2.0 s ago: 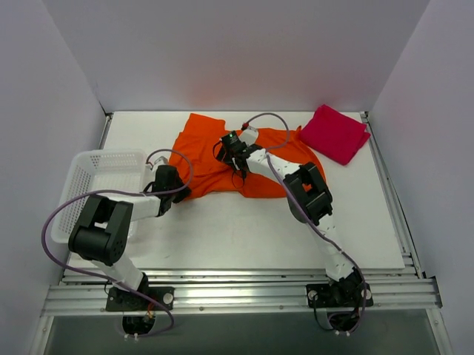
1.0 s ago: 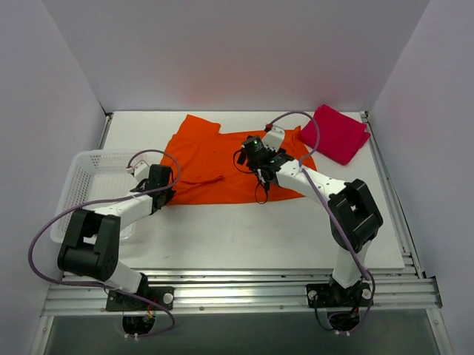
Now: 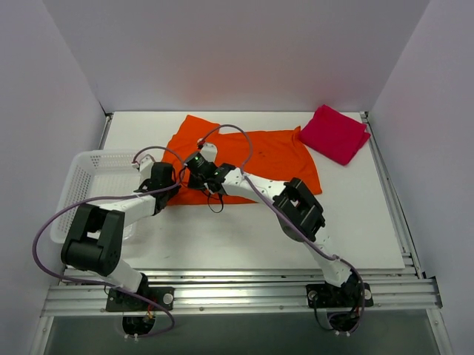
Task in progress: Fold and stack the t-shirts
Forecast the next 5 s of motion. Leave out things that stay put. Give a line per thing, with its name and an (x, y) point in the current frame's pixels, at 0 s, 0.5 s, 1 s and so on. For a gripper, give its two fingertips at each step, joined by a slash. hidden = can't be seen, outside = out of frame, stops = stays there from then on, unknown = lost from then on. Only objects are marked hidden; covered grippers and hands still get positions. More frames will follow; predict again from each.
orange t-shirt: (241, 163) (241, 163) (240, 161) (239, 155) (239, 156) (239, 156) (239, 156) (239, 156) (240, 157) (249, 164) (250, 185)
robot's left gripper: (173, 186)/(173, 186) (175, 185)/(175, 185) (179, 183)/(179, 183) (183, 190)/(183, 190) (182, 189)/(182, 189) (177, 192)/(189, 183) (176, 189)/(188, 180) (172, 188)/(183, 179) (171, 185)/(180, 176) (180, 192)/(180, 192) (186, 218)/(186, 218)
robot's right gripper: (191, 183)/(192, 183) (196, 184)/(197, 184) (199, 180)/(200, 180) (202, 162)/(203, 163) (207, 126)/(228, 132) (276, 160)/(298, 172) (291, 190)/(309, 204) (298, 184)/(300, 186) (304, 190)/(305, 191) (318, 198)/(319, 199) (325, 209)/(326, 210)

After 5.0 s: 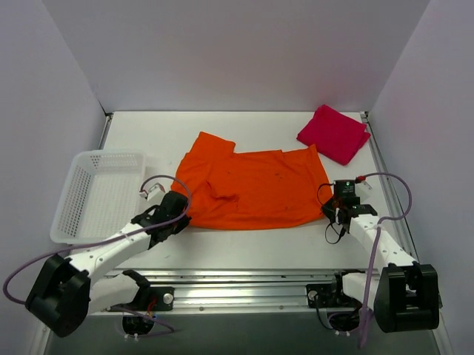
robot's left gripper: (186, 219)/(186, 219) (174, 230)/(192, 214) (163, 170)/(183, 159) (168, 128)/(183, 121) (190, 139)/(206, 133) (192, 140)/(208, 135) (194, 141)/(209, 136) (200, 140)/(200, 140) (198, 146)/(198, 146) (200, 150)/(200, 150) (201, 151)/(201, 151)
robot's right gripper: (325, 210)/(326, 211) (320, 199)/(340, 219) (314, 165)/(336, 182) (315, 157)/(337, 174) (316, 156)/(338, 173) (316, 157)/(338, 173) (316, 157)/(338, 174) (316, 157)/(338, 174) (308, 169)/(329, 184) (312, 157)/(332, 172) (311, 154)/(329, 167)

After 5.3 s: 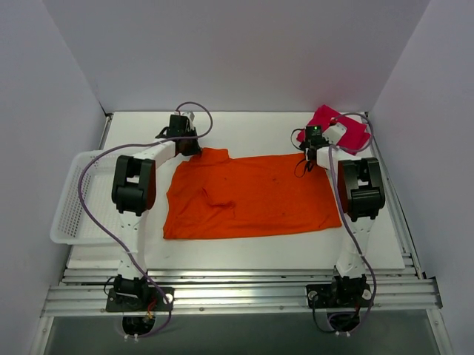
orange t-shirt: (250, 195) (250, 195) (250, 193) (250, 192) (251, 196) (251, 202) (251, 209) stops
robot's left gripper: (201, 151)/(201, 151) (201, 151)/(201, 151) (201, 151)/(201, 151) (199, 141)/(199, 141) (196, 141)/(196, 141) (196, 155)/(196, 155) (181, 201)/(195, 200) (167, 206)/(191, 200) (186, 190)/(208, 186) (207, 183)/(221, 182) (206, 195)/(219, 194)
robot's right gripper: (311, 147)/(329, 161) (314, 151)/(324, 159) (316, 153)/(317, 153) (315, 149)/(316, 150) (319, 143)/(321, 144) (325, 154)/(326, 155) (328, 180)/(335, 188) (322, 181)/(340, 202) (273, 176)/(295, 188) stops

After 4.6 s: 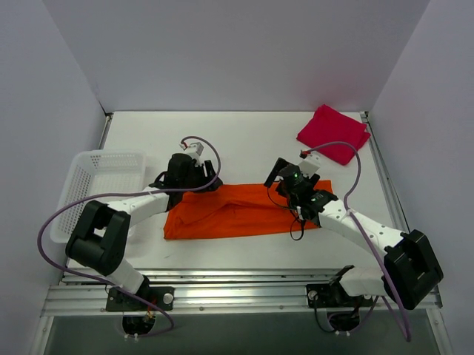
robot's left gripper: (209, 183)/(222, 182) (206, 198)/(218, 198) (205, 199)/(217, 198) (206, 193)/(218, 193) (209, 195)/(217, 195) (210, 187)/(212, 187) (205, 194)/(218, 194) (207, 197)/(217, 197) (211, 197)/(213, 197) (212, 199)/(213, 199) (198, 223)/(221, 222)

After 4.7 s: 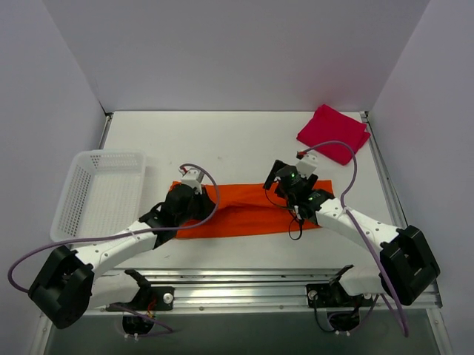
robot's left gripper: (214, 206)/(216, 206) (194, 221)/(216, 219) (178, 211)/(199, 203) (190, 199)/(203, 195) (189, 201)/(201, 197) (188, 208)/(200, 204) (191, 206)/(199, 204) (188, 205)/(196, 203) (190, 208)/(196, 207) (191, 208)/(194, 207) (190, 204)/(191, 204)

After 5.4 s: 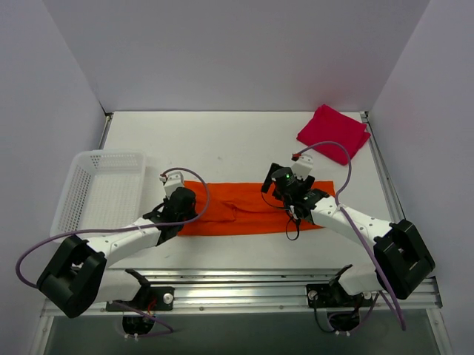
orange t-shirt: (253, 209) (253, 209) (253, 209) (253, 209) (254, 208) (264, 199) (263, 180) (259, 169) stops
robot's left gripper: (187, 209)/(192, 207) (186, 210)/(194, 208) (191, 209)/(194, 209) (193, 208)/(193, 208) (194, 212)/(194, 212) (207, 204)/(207, 204) (209, 162)/(209, 162) (212, 129)/(219, 123) (195, 84)/(210, 78) (233, 196)/(255, 194) (242, 223)/(265, 221)
robot's right gripper: (267, 183)/(291, 191) (267, 183)/(291, 191) (267, 183)/(291, 191) (267, 183)/(291, 191) (267, 180)/(292, 189) (278, 172)/(303, 183) (280, 174)/(306, 183) (282, 173)/(308, 182) (286, 174)/(312, 185) (292, 173)/(318, 185) (293, 173)/(320, 185)

